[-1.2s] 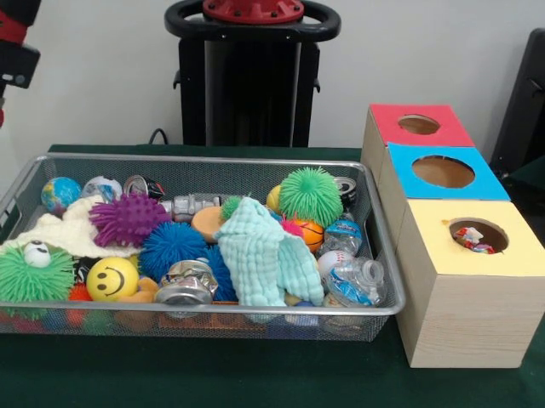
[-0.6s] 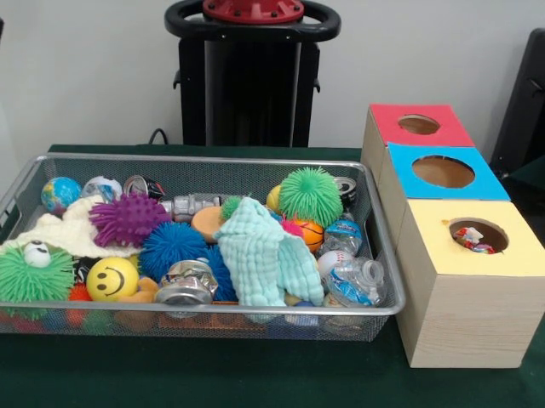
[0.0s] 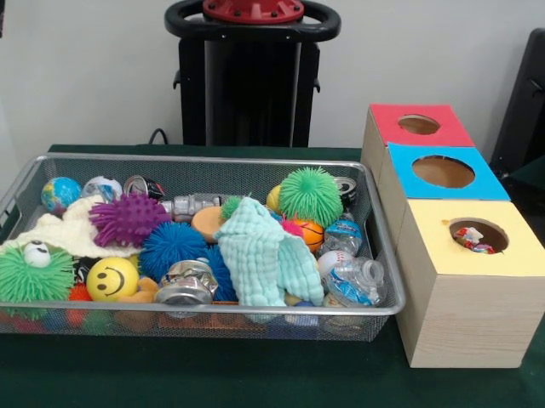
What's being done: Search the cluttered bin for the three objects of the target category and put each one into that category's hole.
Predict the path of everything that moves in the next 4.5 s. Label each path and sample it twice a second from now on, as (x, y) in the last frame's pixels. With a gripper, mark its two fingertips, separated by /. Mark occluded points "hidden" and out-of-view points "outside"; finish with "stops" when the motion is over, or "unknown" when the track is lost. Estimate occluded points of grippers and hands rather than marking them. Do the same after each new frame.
cream cloth: (72, 232) (72, 232) (74, 234) (84, 245) (111, 257) (173, 259) (235, 265) (235, 265) (230, 266) (221, 275)
yellow smiley ball: (112, 281) (112, 281) (112, 281) (116, 284) (150, 282) (200, 329) (224, 406) hidden hidden hidden
purple spiky toy: (129, 220) (129, 220) (129, 220) (132, 221) (143, 220) (140, 228) (136, 235) stops
blue spiky ball: (173, 251) (173, 251) (173, 251) (177, 250) (188, 246) (192, 243) hidden hidden hidden hidden
crushed silver can: (186, 287) (186, 287) (186, 287) (191, 287) (211, 286) (231, 283) hidden hidden hidden hidden
crushed plastic bottle with blue label: (355, 282) (355, 282) (355, 282) (353, 280) (337, 263) stops
crushed gold can: (344, 313) (344, 313) (344, 313) (346, 310) (358, 288) stops
gripper: outside outside (45, 234)/(51, 226) (73, 273)/(81, 267) (109, 281)/(124, 277) (161, 258)/(183, 260) (231, 241)/(250, 243) (211, 236)/(234, 237) (208, 249)/(231, 248) (199, 271)/(221, 271)

